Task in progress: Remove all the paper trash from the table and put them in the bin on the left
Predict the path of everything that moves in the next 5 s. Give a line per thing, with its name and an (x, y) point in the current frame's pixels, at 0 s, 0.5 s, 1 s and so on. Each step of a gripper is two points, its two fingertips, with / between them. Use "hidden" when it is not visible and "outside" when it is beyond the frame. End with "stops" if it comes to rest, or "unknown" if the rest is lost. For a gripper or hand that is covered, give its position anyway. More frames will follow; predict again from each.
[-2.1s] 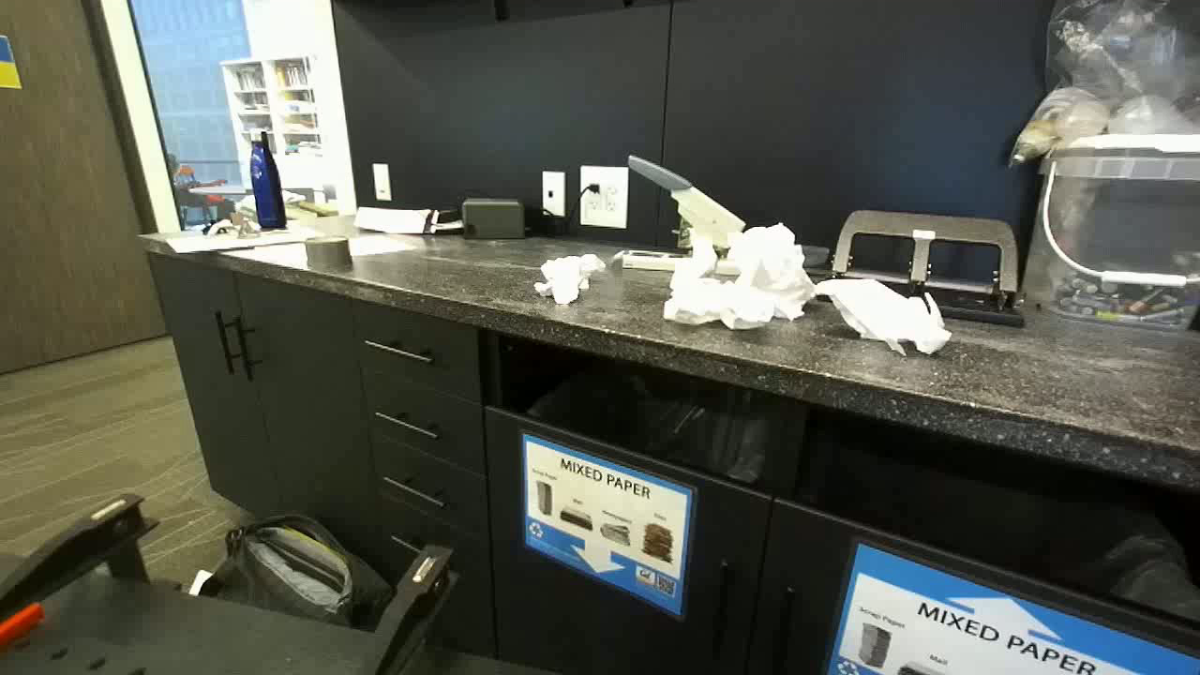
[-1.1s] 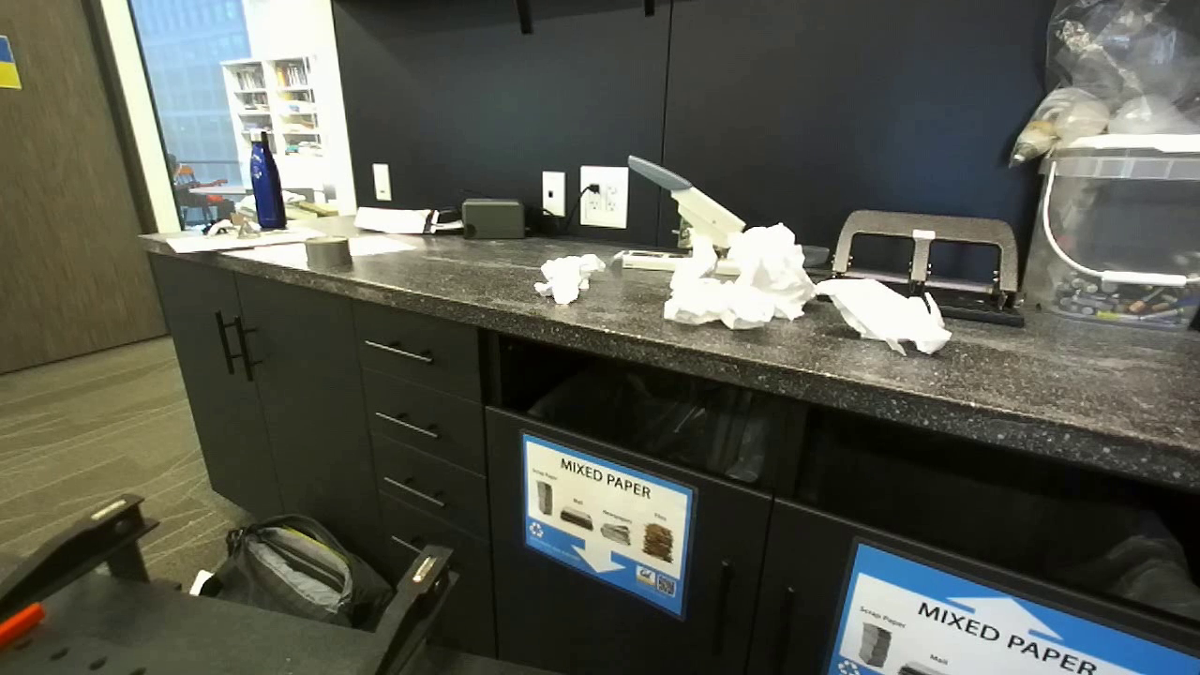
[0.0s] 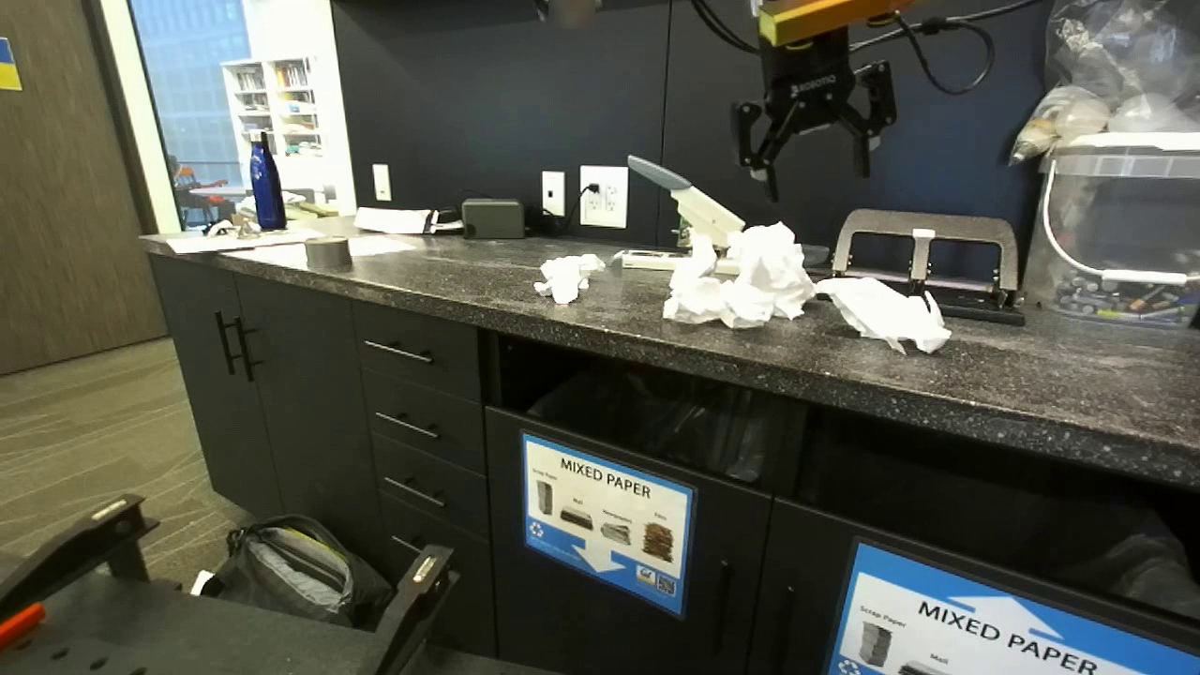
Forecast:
crumpled white paper: (883, 313) (883, 313) (883, 313) (885, 315) (888, 317) (887, 319) (827, 319) (773, 310) (732, 335) (621, 419) (614, 459)
gripper: (859, 176)/(777, 200) (919, 240)/(845, 256) (932, 272)/(868, 287) (933, 293)/(872, 308) (921, 319)/(886, 328) (902, 328)/(894, 329) (834, 330)/(824, 330) (785, 304)/(776, 304) (728, 332)/(717, 333) (614, 417)/(602, 417) (618, 450)/(607, 450)

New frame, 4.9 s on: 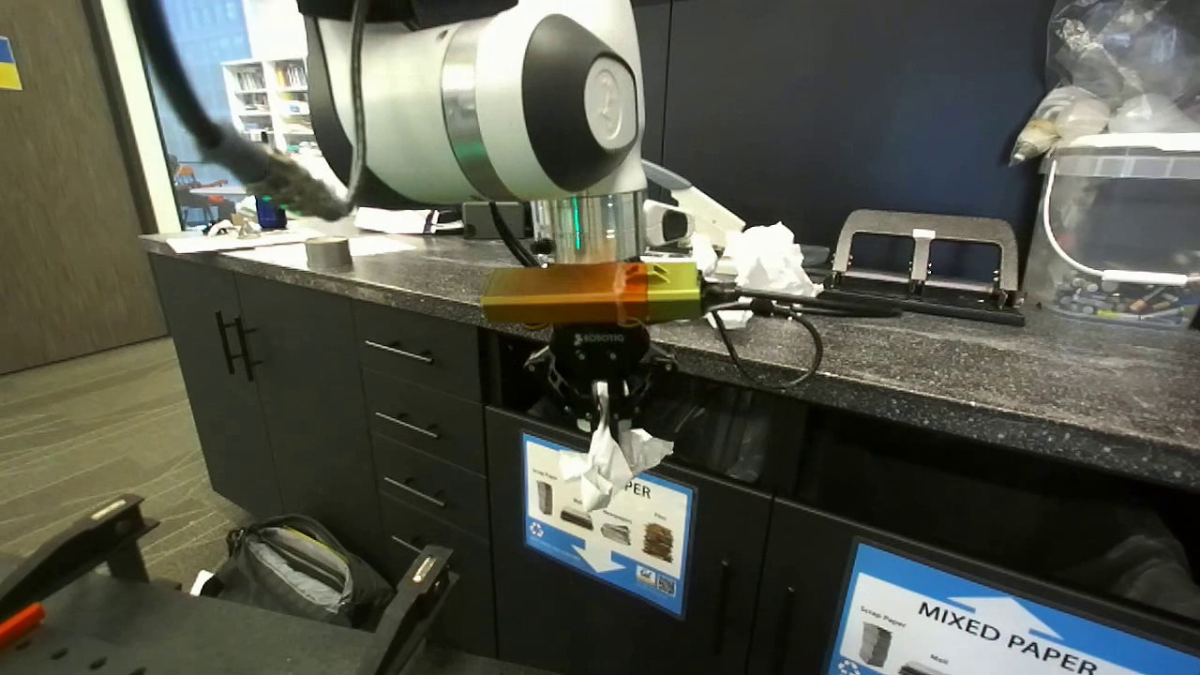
crumpled white paper: (613, 461) (615, 456) hidden hidden hidden hidden (637, 429) (641, 432) hidden hidden hidden
gripper: (613, 447)/(600, 447) (611, 437)/(597, 439) (602, 446)/(588, 448) (595, 466)/(583, 468) (609, 437)/(598, 438) (626, 422)/(616, 420) (642, 419)/(632, 416) (648, 419)/(631, 414) (664, 419)/(617, 405) (665, 413)/(611, 399) (633, 422)/(572, 409)

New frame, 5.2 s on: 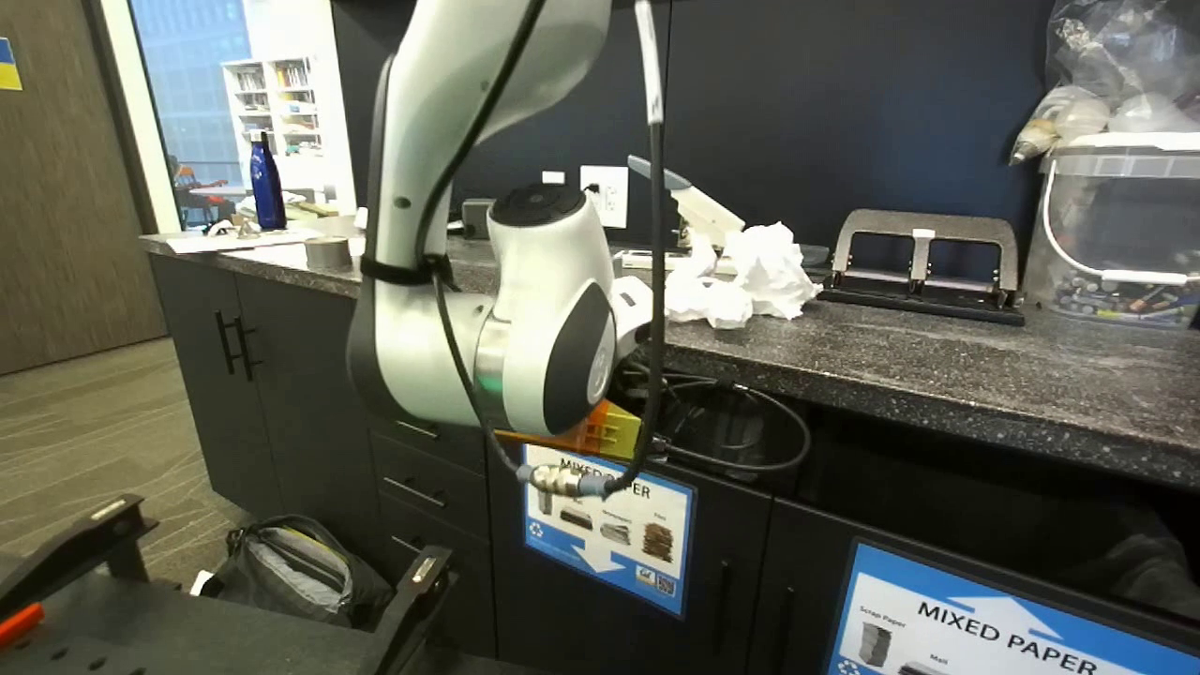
large crumpled white paper: (773, 272) (773, 272) (773, 272) (773, 272) (773, 272) (773, 272) (773, 272) (779, 272) (786, 272) (801, 275) (806, 281)
gripper: (633, 433)/(567, 422) (689, 347)/(615, 353) (707, 208)/(642, 231) (738, 157)/(677, 189) (767, 165)/(703, 193) (779, 189)/(713, 205) (781, 233)/(716, 239) (798, 252)/(735, 262) (810, 280)/(748, 291) (819, 287)/(785, 294) (810, 300)/(806, 301)

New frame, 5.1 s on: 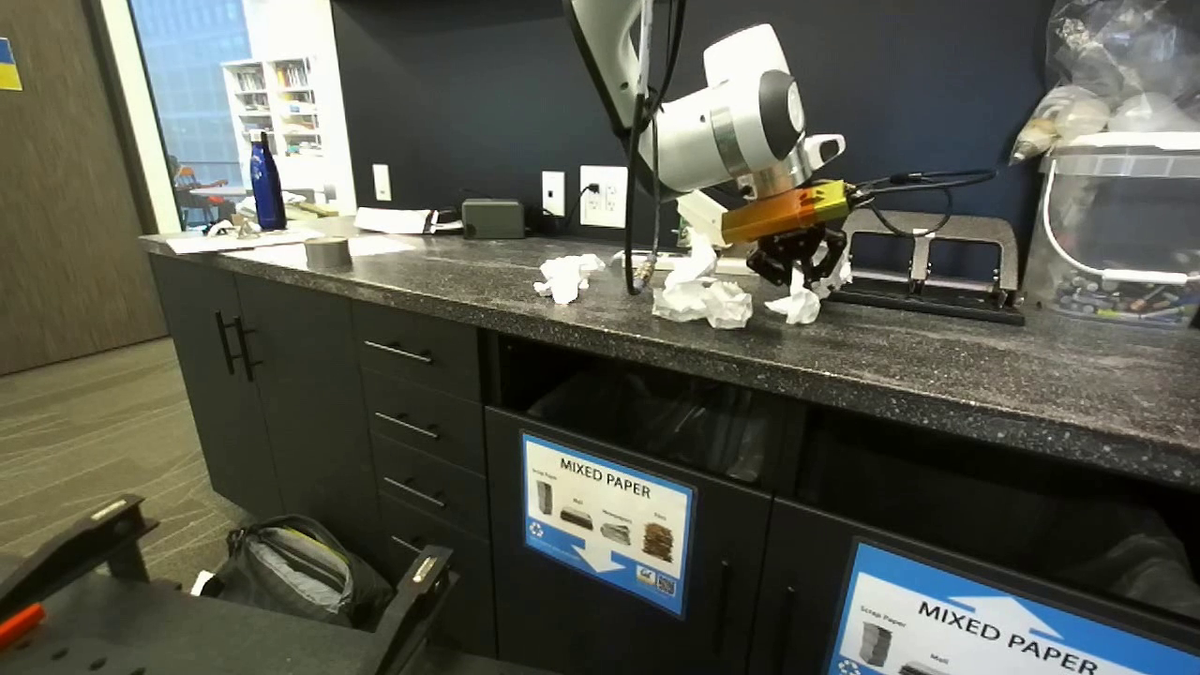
large crumpled white paper: (806, 281) (871, 246) (858, 249) (723, 327) (611, 432) (593, 439) (590, 431) (606, 407) (618, 404) (628, 409) (639, 414)
gripper: (811, 301)/(807, 302) (877, 262)/(870, 264) (874, 255)/(865, 258) (730, 339)/(720, 341) (609, 454)/(599, 455) (561, 495)/(553, 496) (582, 464)/(577, 465) (598, 426)/(594, 425) (609, 427)/(605, 427) (627, 418)/(623, 417) (637, 419)/(631, 418)

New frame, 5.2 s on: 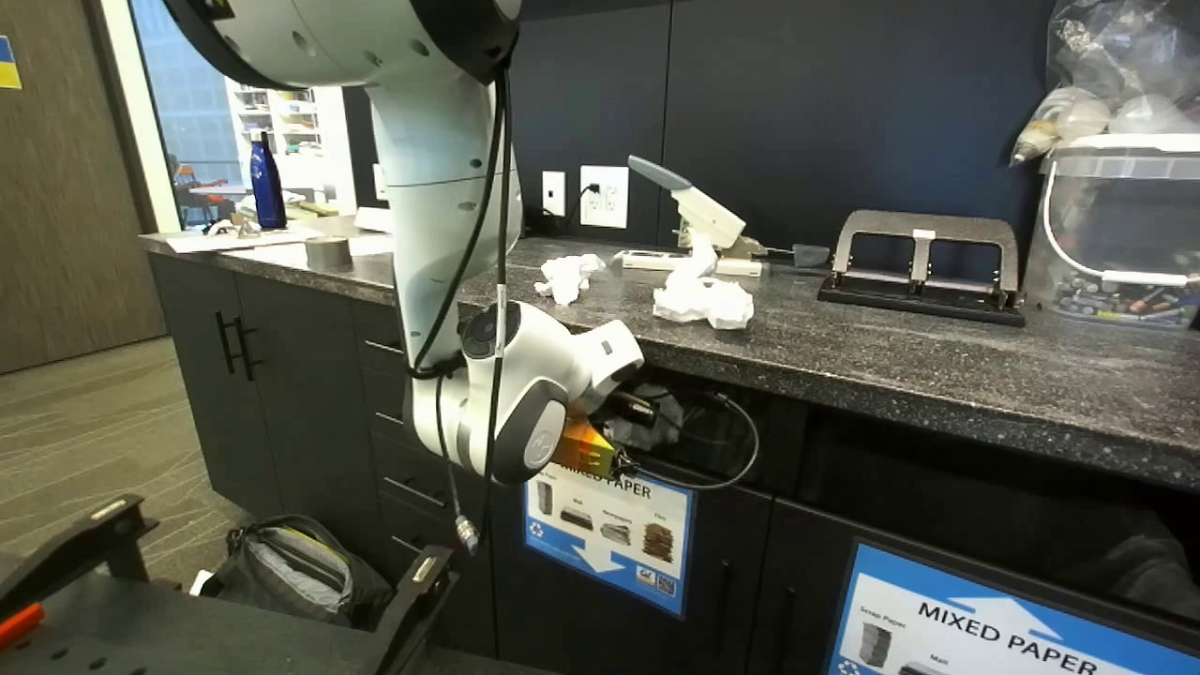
gripper: (646, 420)/(630, 416) (650, 415)/(606, 411) (626, 418)/(571, 419) (621, 407)/(554, 419) (645, 308)/(577, 334) (651, 220)/(594, 256) (670, 207)/(616, 237) (689, 218)/(638, 241) (716, 239)/(664, 256) (721, 261)/(670, 273) (713, 281)/(687, 287)

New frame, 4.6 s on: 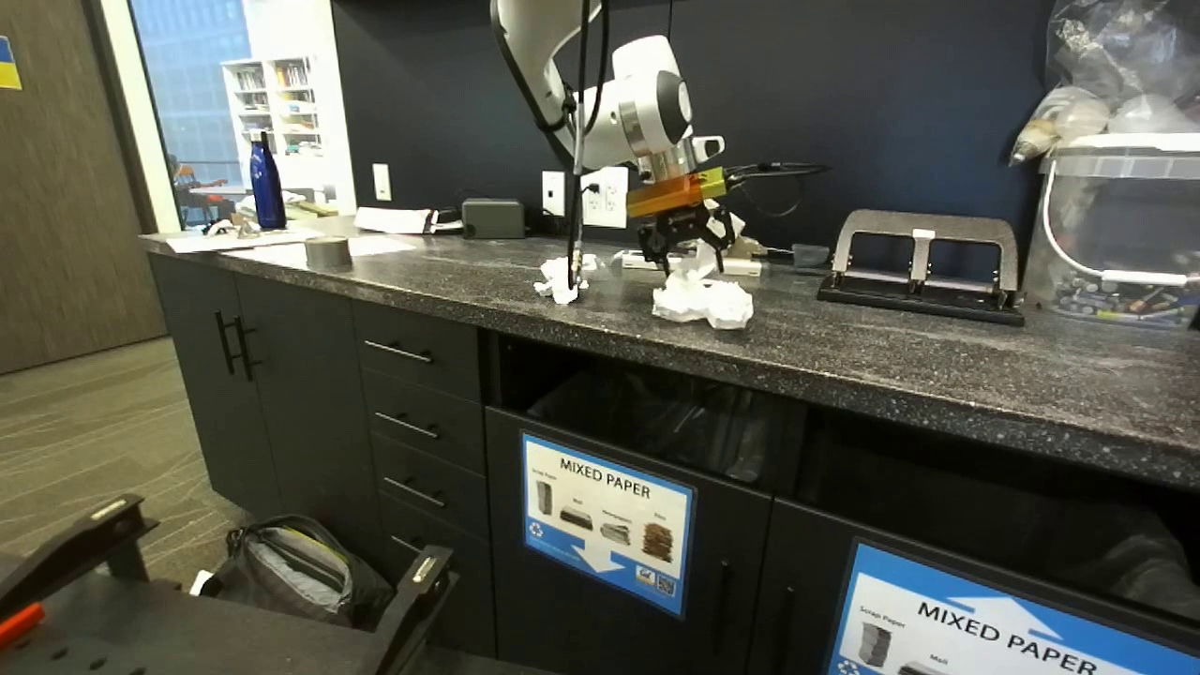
small crumpled white paper: (696, 264) (697, 268) (686, 264) (648, 249) (612, 244) (582, 261) (550, 295) (552, 372) (583, 435) (622, 450) (615, 424)
gripper: (722, 268)/(673, 279) (709, 281)/(690, 285) (694, 275)/(689, 276) (646, 254)/(640, 256) (612, 249)/(606, 250) (583, 260)/(575, 261) (550, 298)/(540, 299) (556, 397)/(543, 397) (577, 444)/(564, 445) (626, 454)/(615, 454) (616, 429)/(607, 429)

